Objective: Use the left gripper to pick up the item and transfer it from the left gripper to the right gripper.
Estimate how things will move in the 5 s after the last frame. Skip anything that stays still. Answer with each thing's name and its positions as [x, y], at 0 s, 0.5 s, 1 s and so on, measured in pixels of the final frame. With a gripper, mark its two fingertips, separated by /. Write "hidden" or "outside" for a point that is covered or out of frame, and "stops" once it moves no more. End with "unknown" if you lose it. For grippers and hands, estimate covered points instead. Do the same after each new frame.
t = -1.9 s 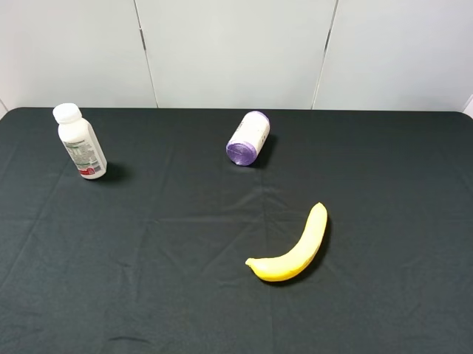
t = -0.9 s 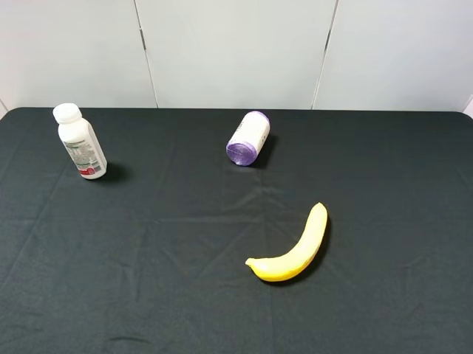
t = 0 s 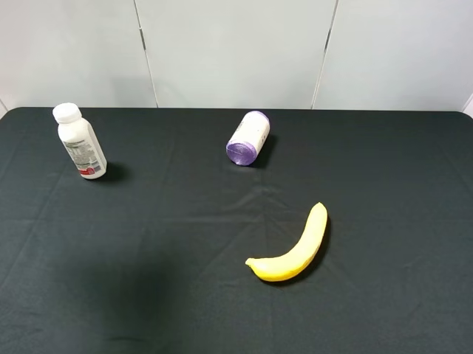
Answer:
white plastic bottle: [81, 143] [81, 143] [81, 143] [81, 143] [82, 143] [84, 138] [87, 121] [115, 110] [177, 118] [232, 122] [270, 124]
left gripper: outside [1, 106]/[51, 104] [26, 128]/[89, 127] [49, 141]/[108, 140] [59, 146]/[108, 144] [67, 142]/[98, 139] [68, 122]/[100, 118] [94, 111]/[125, 101] [154, 118]/[186, 110] [208, 122]/[239, 107] [240, 128]/[269, 104]

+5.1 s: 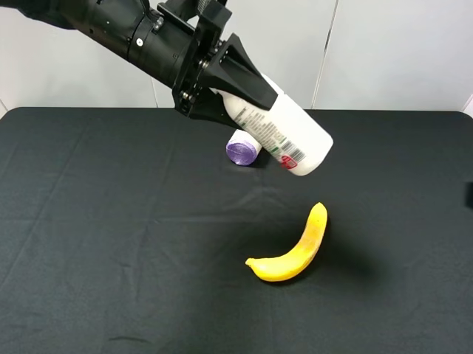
left gripper: [244, 129]/[273, 103] [245, 128]/[274, 102] [245, 128]/[275, 101] [246, 127]/[276, 99] [248, 125]/[278, 96] [248, 125]/[278, 95] [248, 125]/[279, 95] [249, 126]/[284, 84] [248, 130]/[293, 67] [227, 119]/[266, 62] [174, 78]/[204, 22]
right gripper: [466, 195]/[472, 136] [390, 173]/[424, 115] [318, 161]/[361, 102] [271, 164]/[310, 103] [255, 162]/[292, 104] [258, 159]/[290, 109] [261, 156]/[288, 113] [263, 156]/[287, 116] stops

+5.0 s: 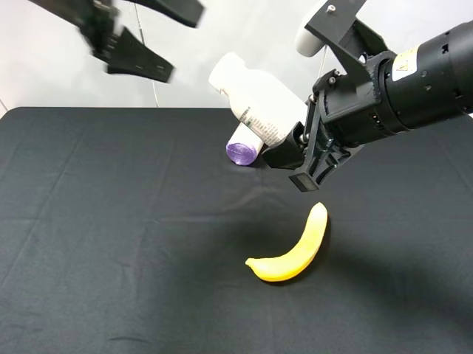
white plastic bottle: [273, 116] [273, 116] [273, 115] [274, 115] [275, 114] [301, 117] [344, 137] [369, 168] [373, 182] [369, 190] [367, 192]
left gripper: [170, 75]/[200, 18] [50, 35]/[88, 9] outside outside outside outside outside outside outside outside outside
right gripper: [264, 158]/[288, 117] [264, 158]/[288, 117] [264, 157]/[288, 117] [263, 157]/[289, 117] [262, 156]/[289, 117] [286, 156]/[315, 120] [326, 168]/[356, 139] [352, 192]/[382, 171] [356, 204]/[386, 187] [352, 212]/[382, 198] [350, 215]/[383, 201]

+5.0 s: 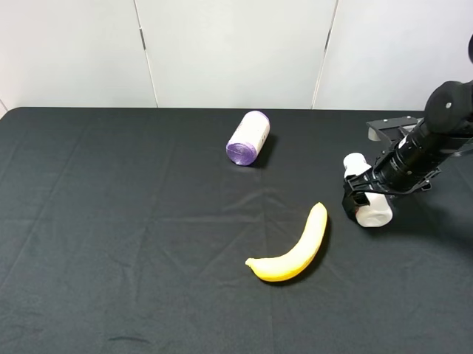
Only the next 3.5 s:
right gripper: [350, 215]/[384, 201] [371, 185]/[424, 177] [430, 187]/[466, 179] outside outside outside outside outside

